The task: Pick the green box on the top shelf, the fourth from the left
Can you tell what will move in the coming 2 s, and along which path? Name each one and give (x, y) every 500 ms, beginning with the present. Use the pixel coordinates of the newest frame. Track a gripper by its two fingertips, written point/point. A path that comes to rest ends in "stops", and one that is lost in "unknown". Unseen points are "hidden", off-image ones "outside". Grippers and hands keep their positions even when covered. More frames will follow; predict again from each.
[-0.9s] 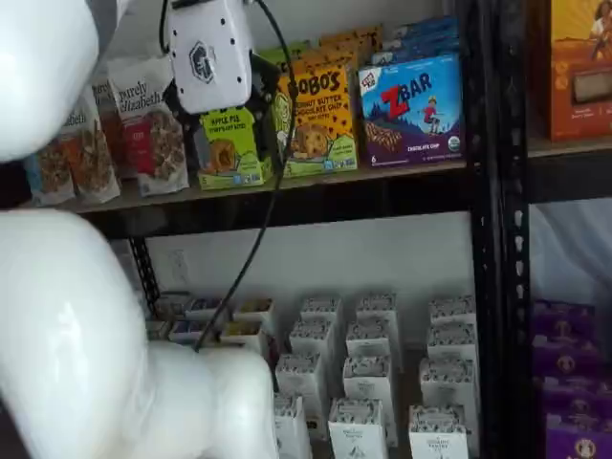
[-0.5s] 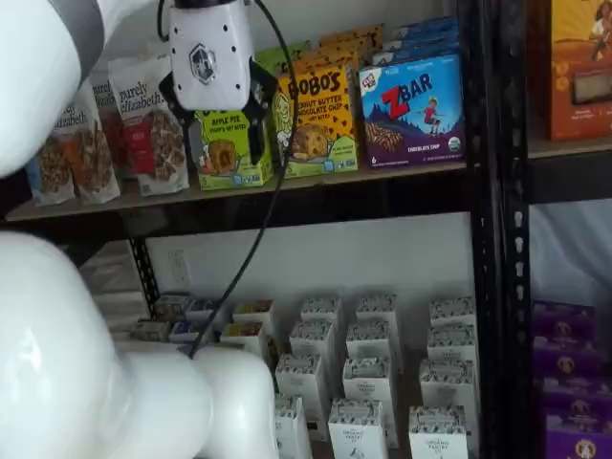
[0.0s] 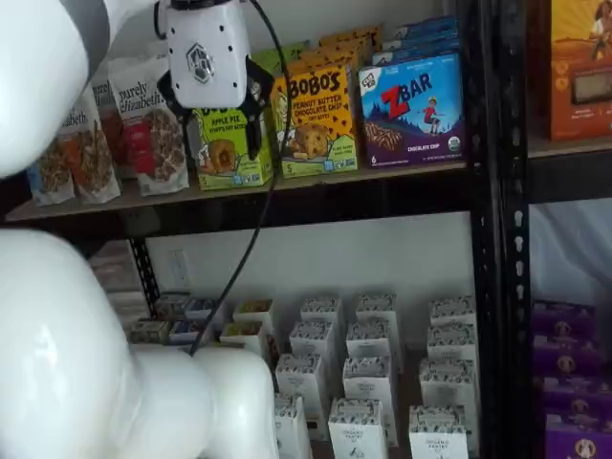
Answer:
white gripper with black fingers: (189, 164)/(252, 159) (188, 156)/(246, 153) (185, 143)/(239, 142) (199, 130)/(250, 124) (201, 126)/(251, 120)

